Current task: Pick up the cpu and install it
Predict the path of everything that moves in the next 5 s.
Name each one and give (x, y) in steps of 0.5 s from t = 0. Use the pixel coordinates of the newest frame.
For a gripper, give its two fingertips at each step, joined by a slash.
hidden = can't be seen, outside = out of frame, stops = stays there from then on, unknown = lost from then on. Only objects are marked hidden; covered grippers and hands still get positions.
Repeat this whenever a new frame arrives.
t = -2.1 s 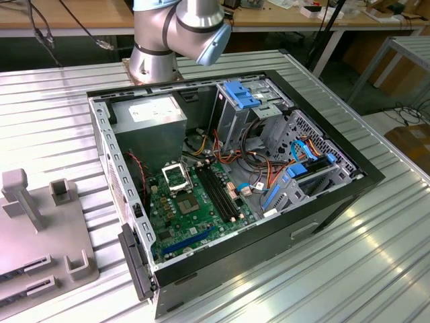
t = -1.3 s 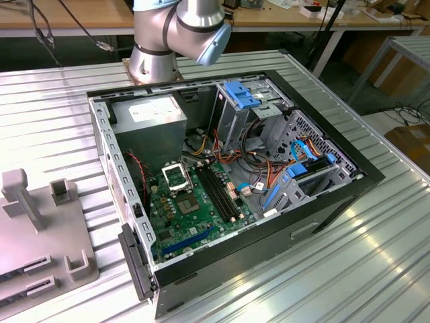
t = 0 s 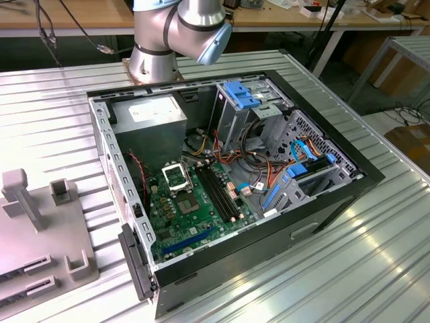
gripper: outside outside outside outside outside outside outside outside outside (6, 142)/outside (14, 141)/outside

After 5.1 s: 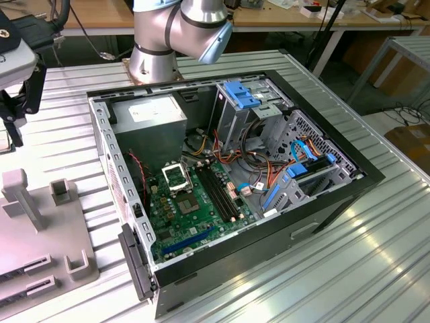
square silver CPU chip: (1, 142) (6, 141) (11, 141) (15, 140) (22, 139) (32, 138) (42, 136) (49, 135) (53, 134) (57, 133) (62, 132)
gripper: (15, 141)/outside (20, 140)/outside (26, 139)/outside (28, 139)/outside (50, 136)/(11, 143) (57, 135)/(18, 142) (62, 134)/(24, 141) (67, 133)/(30, 140) (71, 132)/(35, 139) (76, 131)/(40, 138) (79, 131)/(44, 137)

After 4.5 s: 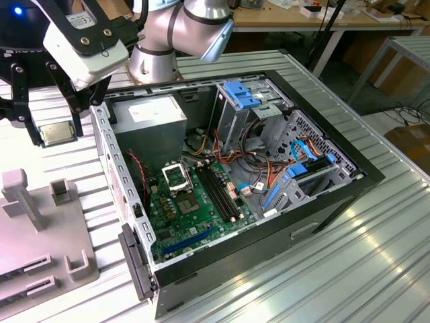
square silver CPU chip: (57, 133) (62, 132) (67, 131) (72, 130) (78, 129) (86, 128) (94, 127) (102, 125) (109, 124) (116, 123) (122, 122)
gripper: (76, 131)/(40, 138) (79, 131)/(44, 137) (84, 130)/(49, 137) (89, 129)/(55, 135) (95, 128)/(61, 134) (103, 127)/(70, 133) (109, 126)/(76, 132) (115, 125)/(83, 131) (123, 123)/(92, 129) (130, 122)/(99, 128) (136, 121)/(106, 127)

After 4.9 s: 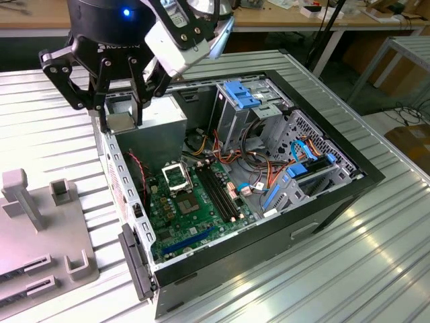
square silver CPU chip: (121, 122) (127, 121) (134, 120) (141, 119) (147, 118) (152, 119) (157, 119) (164, 119) (171, 118) (178, 118) (185, 117)
gripper: (135, 121)/(105, 127) (141, 120)/(112, 126) (148, 119)/(120, 125) (154, 118)/(126, 123) (159, 117)/(132, 123) (164, 118)/(137, 123) (168, 118)/(142, 124) (175, 118)/(149, 123) (185, 117)/(161, 122) (193, 116)/(170, 121) (200, 115)/(177, 120)

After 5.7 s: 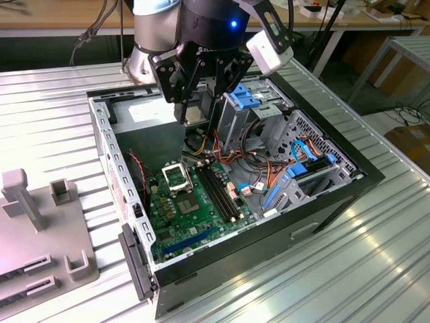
square silver CPU chip: (194, 116) (196, 120) (198, 123) (199, 124) (199, 124) (199, 127) (199, 129) (199, 131) (198, 132) (198, 134) (197, 136)
gripper: (203, 115)/(181, 120) (204, 118)/(182, 123) (208, 122)/(186, 127) (208, 122)/(186, 127) (208, 122)/(186, 127) (208, 124)/(186, 129) (208, 128)/(186, 133) (207, 130)/(186, 135) (207, 131)/(185, 136) stops

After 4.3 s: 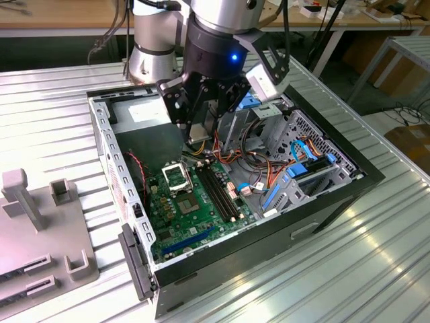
square silver CPU chip: (198, 133) (198, 135) (197, 137) (197, 138) (197, 139) (197, 140) (197, 140) (198, 141) (198, 141) (197, 142) (196, 146)
gripper: (207, 132)/(185, 137) (206, 134)/(185, 139) (206, 136)/(185, 141) (205, 137)/(184, 143) (205, 139)/(184, 144) (205, 139)/(184, 144) (205, 140)/(185, 145) (205, 140)/(184, 145) (205, 140)/(184, 146) (205, 141)/(184, 146) (204, 145)/(184, 150)

